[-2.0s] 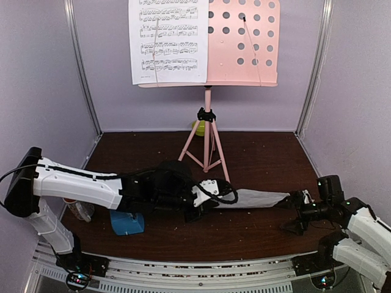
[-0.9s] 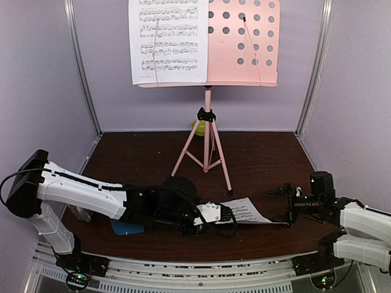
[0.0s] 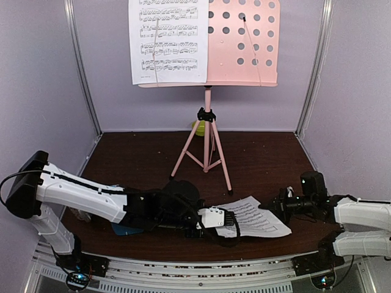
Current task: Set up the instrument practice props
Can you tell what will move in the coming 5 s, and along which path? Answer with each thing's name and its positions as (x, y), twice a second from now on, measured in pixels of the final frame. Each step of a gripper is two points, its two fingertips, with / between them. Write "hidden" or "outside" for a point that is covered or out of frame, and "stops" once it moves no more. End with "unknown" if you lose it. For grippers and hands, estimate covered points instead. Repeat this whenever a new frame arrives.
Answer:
sheet music page: (250, 219) (258, 207) (260, 193) (257, 172) (257, 139) (258, 109) (253, 87) (240, 54) (214, 41) (195, 33) (192, 29)
robot's left gripper: (220, 217)/(219, 226) (188, 200)/(197, 230) (173, 187)/(188, 212) (171, 187)/(186, 210) (186, 158)/(202, 178) (221, 122)/(230, 139) (229, 97)/(230, 98) (217, 51)/(217, 51) (203, 44)/(203, 44) (169, 33)/(169, 33) (178, 32)/(178, 32)
robot's right gripper: (259, 207)/(259, 209) (265, 181)/(265, 182) (269, 178)/(269, 178) (273, 167)/(273, 167) (287, 121)/(287, 121) (306, 86)/(306, 86) (301, 68)/(301, 68) (299, 54)/(298, 62) (292, 38)/(303, 48) (260, 33)/(274, 40) (245, 41)/(256, 45)

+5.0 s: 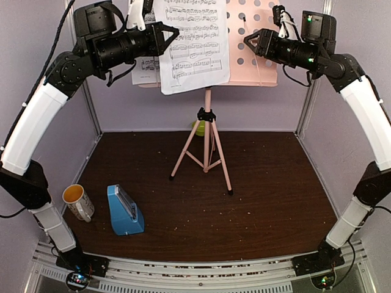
sheet music page: (192, 29) (198, 25) (207, 23) (226, 27) (232, 31) (233, 31) (236, 31) (243, 30) (245, 29) (243, 29) (242, 29)
robot's left gripper: (178, 33)/(178, 33) (178, 26)/(178, 26) (192, 26)/(192, 26) (209, 26)/(211, 27) (214, 27)/(220, 29) (203, 33)/(212, 35) (210, 32)/(210, 32) (217, 33)/(217, 33) (219, 33)/(220, 33) (212, 32)/(222, 34) (191, 22)/(209, 25)
robot's right gripper: (246, 40)/(257, 45) (251, 42)/(251, 42) (249, 41)/(249, 41) (248, 41)/(249, 41) (247, 41)/(248, 41) (248, 42)/(249, 42) (248, 41)/(248, 41) (248, 41)/(248, 41) (249, 42)/(249, 42) (248, 40)/(253, 41) (260, 36)/(267, 38)

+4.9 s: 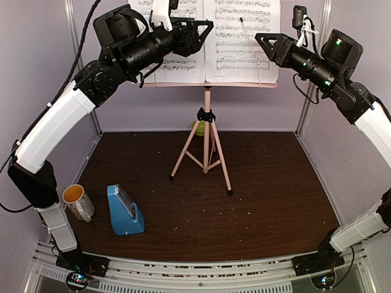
blue metronome: (125, 212) (125, 212) (125, 212) (125, 212) (125, 212) (128, 211) (148, 205) (193, 201) (213, 201) stops
robot's left gripper: (195, 22)/(212, 25) (169, 49)/(192, 53) (117, 101)/(140, 95) (101, 174)/(129, 166) (105, 193)/(131, 188) (112, 197)/(131, 195) (129, 190)/(145, 192) (190, 177)/(203, 186) (210, 176)/(223, 189) (201, 163)/(220, 182) (159, 167)/(184, 174)
robot's right gripper: (257, 35)/(264, 38) (281, 50)/(295, 55) (284, 99)/(301, 102) (280, 134)/(298, 134) (279, 137)/(296, 138) (278, 135)/(295, 136) (278, 134)/(295, 136) (277, 136)/(294, 137) (276, 141)/(293, 143) (276, 146)/(292, 149) (259, 163)/(277, 162)

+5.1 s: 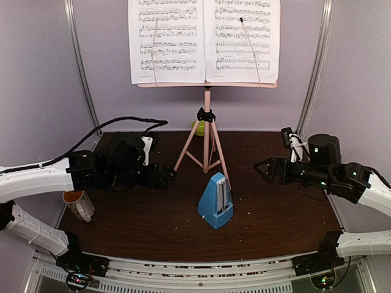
blue metronome: (216, 201) (216, 201) (216, 201) (215, 202) (215, 203) (214, 204) (215, 206) (216, 208) stops
robot's left gripper: (151, 168)/(175, 173) (143, 165)/(165, 172) (142, 180)/(161, 190) (148, 181)/(164, 194) (162, 195)/(175, 217) (180, 203)/(189, 226) (193, 206)/(201, 229) (199, 208)/(204, 224) (197, 208)/(202, 223) (187, 208)/(193, 225) (188, 215)/(192, 222)
robot's right gripper: (255, 166)/(274, 165) (232, 171)/(254, 167) (204, 178)/(230, 170) (206, 184)/(224, 178) (210, 181)/(223, 177) (209, 184)/(221, 179) (209, 184)/(222, 180) (212, 186)/(224, 182) (214, 186)/(226, 182) (212, 171)/(234, 168) (238, 194)/(248, 193)

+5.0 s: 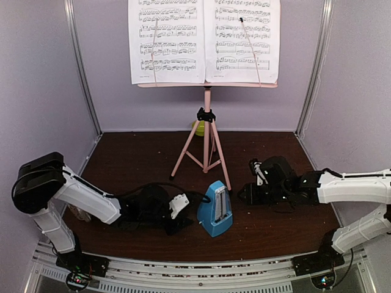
blue metronome: (215, 209) (216, 206) (205, 207) (199, 208) (199, 208) (199, 208) (198, 207) (194, 202) (181, 187) (181, 192) (189, 191)
robot's left gripper: (189, 215)/(193, 222) (198, 202)/(202, 207) (179, 175)/(194, 185) (165, 163)/(187, 172) (179, 179)/(204, 191) (185, 185)/(213, 195) (191, 193)/(214, 199) (191, 184)/(210, 192) (175, 164)/(197, 175) (178, 167)/(199, 179) (188, 165)/(209, 177)
robot's right gripper: (238, 195)/(247, 195) (233, 210)/(236, 211) (218, 215)/(222, 215) (215, 213)/(219, 213) (227, 213)/(234, 213) (229, 214)/(237, 214) (239, 211)/(249, 209) (247, 205)/(257, 203) (232, 202)/(242, 196) (206, 212)/(215, 203) (202, 203)/(209, 196)

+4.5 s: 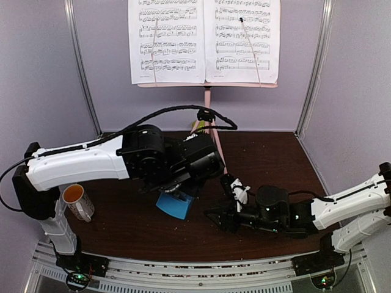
blue metronome: (181, 192) (189, 191) (193, 191) (195, 188) (196, 186) (197, 192) (207, 204) (210, 206) stops
robot's left gripper: (178, 167)/(199, 179) (188, 165)/(209, 177) (190, 165)/(211, 179) (190, 165)/(211, 178) (188, 164)/(208, 178) (191, 173)/(209, 185) (206, 189)/(219, 204) (212, 188)/(226, 210) (190, 180)/(202, 201) (199, 181)/(210, 199) (205, 181)/(214, 195)
robot's right gripper: (205, 212)/(214, 203) (202, 203)/(209, 196) (207, 199)/(209, 198) (214, 196)/(214, 195) (211, 192)/(212, 192) (223, 189)/(230, 189) (247, 184)/(260, 184) (247, 180)/(267, 179) (220, 169)/(241, 168) (214, 176)/(232, 180) (213, 179)/(228, 184)

